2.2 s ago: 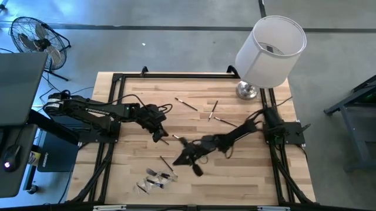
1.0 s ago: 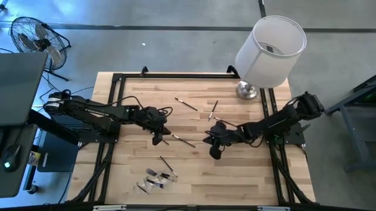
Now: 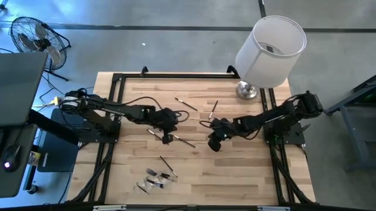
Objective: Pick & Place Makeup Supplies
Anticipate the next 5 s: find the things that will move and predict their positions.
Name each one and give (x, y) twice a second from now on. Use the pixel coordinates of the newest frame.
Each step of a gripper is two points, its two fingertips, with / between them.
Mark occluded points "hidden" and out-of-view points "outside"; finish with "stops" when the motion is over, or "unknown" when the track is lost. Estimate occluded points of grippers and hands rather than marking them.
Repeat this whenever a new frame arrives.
thin black makeup brush: (184, 141) (184, 141) (184, 141) (184, 141) (183, 141) (183, 141) (183, 140) (184, 138) (185, 137) (189, 133) (197, 123)
robot's left gripper: (177, 129)/(177, 129) (172, 130)/(172, 130) (170, 130)/(170, 130) (169, 130)/(169, 130) (173, 131)/(173, 131) (173, 135)/(173, 135) (174, 138)/(174, 138) (176, 138)/(176, 138) (177, 138)/(177, 138) (179, 136)/(179, 137) (188, 128)/(187, 133)
robot's right gripper: (208, 137)/(208, 137) (193, 138)/(193, 138) (191, 141)/(192, 138) (191, 148)/(193, 144) (196, 144)/(196, 144) (196, 143)/(196, 143) (196, 143)/(196, 142) (192, 141)/(193, 137) (192, 142)/(192, 139) (195, 141)/(195, 141) (211, 134)/(211, 134)

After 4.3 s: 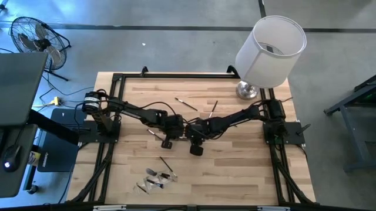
thin black makeup brush: (185, 137) (194, 127) (202, 116) (211, 106) (210, 102) (215, 100) (220, 102) stops
robot's left gripper: (178, 137)/(178, 138) (183, 131)/(183, 135) (194, 123)/(194, 128) (210, 107)/(209, 111) (213, 105)/(211, 109) (214, 108)/(212, 113) (215, 101)/(214, 107) (221, 100)/(220, 106) (222, 103)/(221, 109) (223, 100)/(223, 106) (223, 99)/(223, 105)
robot's right gripper: (194, 141)/(194, 141) (203, 136)/(203, 136) (211, 128)/(211, 128) (211, 113)/(211, 113) (209, 109)/(209, 109) (212, 107)/(212, 106) (220, 106)/(220, 106) (222, 110)/(222, 110) (221, 110)/(221, 109) (220, 107)/(220, 106) (220, 106)/(220, 106)

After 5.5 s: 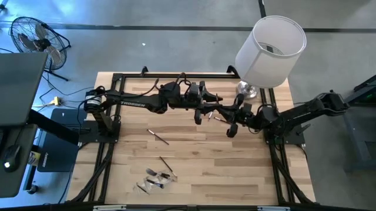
thin black makeup brush: (218, 104) (217, 104) (217, 104) (218, 104) (218, 104) (217, 106) (216, 109) (204, 123) (183, 145) (163, 167) (152, 178)
robot's left gripper: (223, 100)/(223, 106) (223, 101)/(223, 107) (223, 101)/(223, 107) (223, 101)/(223, 106) (223, 101)/(223, 105) (223, 104)/(223, 105) (222, 108)/(222, 109) (217, 111)/(217, 111) (202, 124)/(202, 124) (170, 159)/(170, 160) (150, 181)/(150, 182)
robot's right gripper: (216, 107)/(216, 107) (215, 106)/(215, 106) (215, 107)/(215, 107) (216, 107)/(216, 106) (216, 106)/(216, 106) (216, 107)/(216, 106) (214, 109)/(215, 106) (223, 118)/(224, 112) (223, 128)/(223, 128) (215, 141)/(215, 141) (211, 143)/(211, 143)

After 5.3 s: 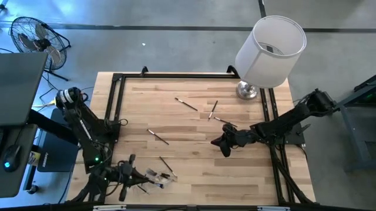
thin black makeup brush: (147, 183) (145, 187) (145, 187) (145, 181) (153, 170) (148, 174) (141, 183) (141, 186) stops
robot's left gripper: (148, 181)/(148, 182) (147, 186)/(147, 187) (147, 186)/(147, 189) (146, 177)/(146, 177) (157, 159)/(157, 159) (151, 167)/(151, 167) (139, 182)/(139, 182) (142, 186)/(142, 186) (142, 184)/(142, 185) (142, 181)/(141, 186) (151, 146)/(151, 150)
robot's right gripper: (211, 143)/(211, 143) (211, 143)/(211, 143) (210, 141)/(210, 141) (210, 140)/(210, 140) (209, 139)/(209, 139) (209, 140)/(209, 140) (208, 140)/(208, 140) (207, 138)/(207, 138) (207, 139)/(207, 139) (207, 139)/(207, 139) (208, 133)/(208, 133)

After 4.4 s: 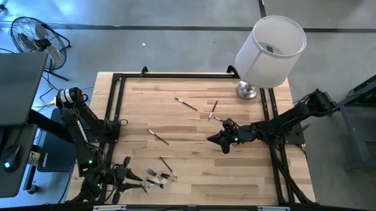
thin black makeup brush: (186, 104) (186, 104) (186, 104) (186, 104) (186, 104) (186, 104) (186, 104) (186, 107) (186, 114) (186, 122) (186, 127)
robot's left gripper: (142, 182)/(141, 187) (145, 152)/(145, 157) (173, 132)/(173, 132) (174, 124)/(175, 124) (174, 113)/(174, 113) (173, 111)/(173, 111) (173, 112)/(173, 112) (173, 113)/(173, 113) (173, 113)/(173, 113) (173, 113)/(173, 113) (174, 120)/(175, 124)
robot's right gripper: (207, 139)/(207, 139) (208, 137)/(208, 137) (208, 127)/(209, 127) (210, 127)/(211, 125) (198, 118)/(200, 116) (192, 105)/(194, 103) (189, 106)/(191, 104) (192, 109)/(193, 107) (199, 116)/(199, 115) (197, 127)/(197, 126) (199, 134)/(199, 134)

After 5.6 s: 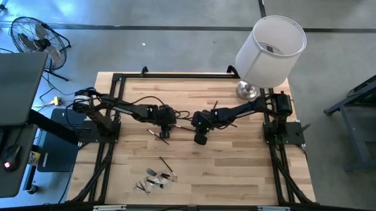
thin black makeup brush: (186, 128) (188, 127) (189, 126) (189, 125) (189, 125) (190, 125) (192, 124) (201, 121) (211, 116) (216, 111) (217, 105)
robot's left gripper: (172, 122)/(172, 127) (173, 128)/(173, 128) (173, 126)/(173, 126) (176, 123)/(176, 123) (177, 125)/(177, 125) (179, 125)/(179, 125) (180, 120)/(181, 123) (177, 112)/(178, 116) (187, 109)/(188, 113) (198, 110)/(199, 114) (212, 105)/(212, 109)
robot's right gripper: (199, 134)/(199, 134) (199, 135)/(199, 135) (200, 129)/(201, 125) (194, 128)/(195, 121) (196, 126)/(197, 122) (198, 126)/(198, 125) (199, 125)/(199, 125) (209, 127)/(209, 127) (217, 125)/(217, 124) (218, 119)/(218, 119) (216, 115)/(216, 115)

